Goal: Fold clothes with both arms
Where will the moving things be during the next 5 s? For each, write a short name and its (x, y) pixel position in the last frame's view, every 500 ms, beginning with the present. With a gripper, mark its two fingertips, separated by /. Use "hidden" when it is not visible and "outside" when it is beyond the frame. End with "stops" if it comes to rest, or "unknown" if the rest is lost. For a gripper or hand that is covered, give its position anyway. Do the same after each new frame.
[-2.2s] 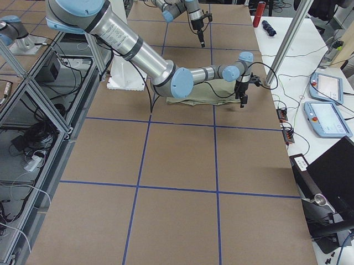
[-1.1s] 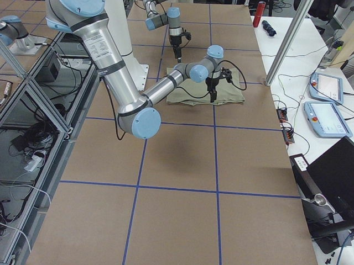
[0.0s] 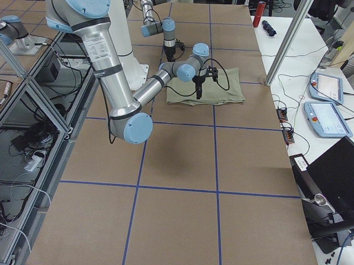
robot's right gripper: (197, 88)/(198, 99) (197, 89)/(198, 99) (197, 89)/(198, 100) (197, 89)/(198, 100) (192, 87)/(192, 97) (177, 82)/(173, 92) (171, 86)/(164, 94) (170, 89)/(162, 97) (170, 92)/(163, 99) (169, 93)/(164, 98) (169, 93)/(169, 93)

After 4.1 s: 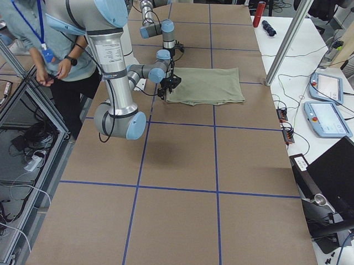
olive green garment: (205, 86) (205, 86) (205, 86) (205, 86) (202, 85) (199, 84) (198, 83) (201, 84) (205, 84) stops
robot's left gripper: (171, 72)/(171, 72) (171, 72)/(171, 72) (171, 72)/(171, 72) (171, 70)/(171, 70) (161, 65)/(161, 66) (161, 62)/(161, 62) (179, 59)/(179, 60) (195, 62)/(195, 62) (207, 62)/(207, 62) (219, 60)/(223, 62) (220, 52)/(225, 56)
robot's right gripper: (170, 92)/(163, 99) (169, 94)/(165, 98) (170, 92)/(170, 93) (170, 91)/(170, 91) (160, 85)/(160, 85) (160, 81)/(159, 81) (181, 80)/(181, 80) (202, 80)/(201, 80) (215, 84)/(215, 84) (222, 84)/(219, 89) (219, 78)/(212, 87)

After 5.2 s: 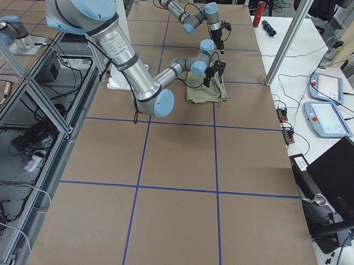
robot's left gripper: (219, 50)/(222, 54) (217, 47)/(220, 51) (217, 46)/(220, 50) (217, 45)/(220, 49) (213, 34)/(214, 39) (214, 13)/(212, 19) outside/(208, 4) outside/(204, 3) outside outside outside
robot's right gripper: (213, 77)/(208, 87) (210, 78)/(210, 87) (218, 77)/(219, 86) (228, 77)/(229, 85) (226, 84)/(228, 93) (217, 102)/(222, 112) (201, 128)/(207, 142) (187, 150)/(193, 167) (186, 158)/(189, 176) (181, 162)/(181, 182) (177, 167)/(176, 187)

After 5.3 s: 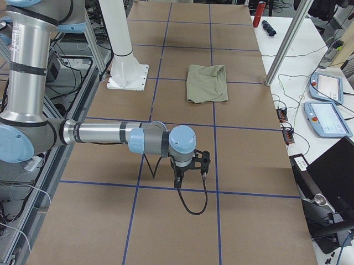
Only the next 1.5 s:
robot's right gripper: (181, 164)/(178, 184) (185, 158)/(183, 177) stops

